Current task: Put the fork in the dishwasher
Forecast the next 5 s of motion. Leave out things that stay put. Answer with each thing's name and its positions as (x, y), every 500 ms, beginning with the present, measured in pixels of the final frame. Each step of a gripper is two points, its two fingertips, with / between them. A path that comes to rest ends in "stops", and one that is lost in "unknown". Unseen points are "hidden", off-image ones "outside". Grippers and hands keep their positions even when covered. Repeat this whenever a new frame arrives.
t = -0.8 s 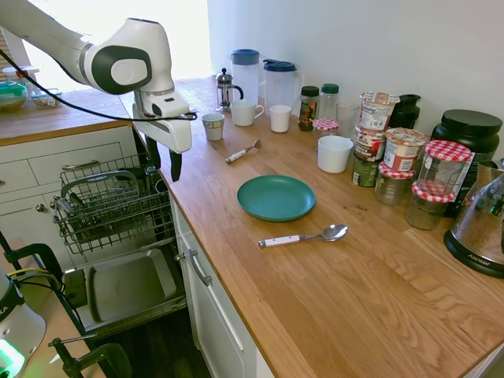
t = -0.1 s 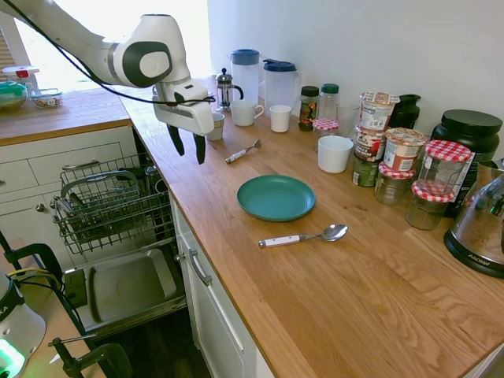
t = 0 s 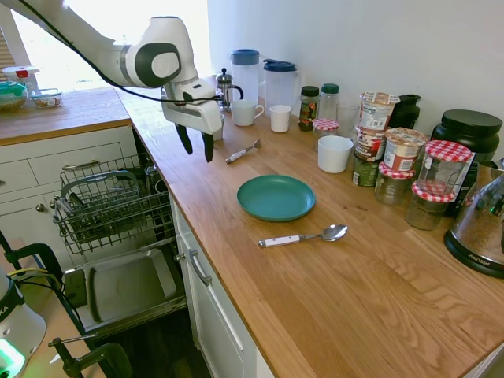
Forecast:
fork with white handle: (243, 151) (243, 151) (243, 151) (243, 151) (245, 151) (243, 151) (211, 148) (132, 143) (68, 151) (75, 170) (84, 178)
gripper: (212, 158)/(194, 151) (234, 157)/(217, 151) (241, 160)/(224, 153) (240, 160)/(227, 154) (240, 161)/(231, 157) (233, 161)/(231, 160) (205, 145)/(204, 144) (122, 139)/(120, 139) (48, 144)/(46, 143) (63, 164)/(61, 164) (72, 169)/(71, 169)

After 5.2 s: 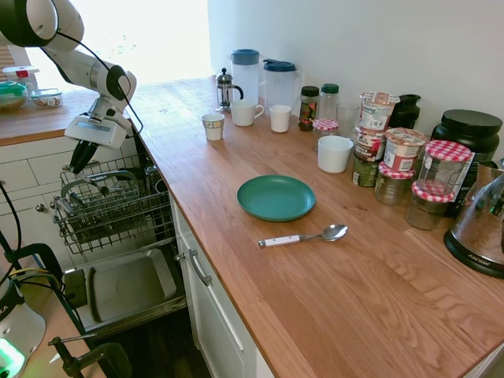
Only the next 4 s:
gripper: (77, 170)/(75, 169) (85, 171)/(84, 170) (82, 174)/(80, 174) (80, 171)/(79, 171) (81, 173)/(79, 174) (82, 175)/(81, 175) (81, 172)/(80, 173) (83, 174)/(81, 174) (87, 169)/(86, 169)

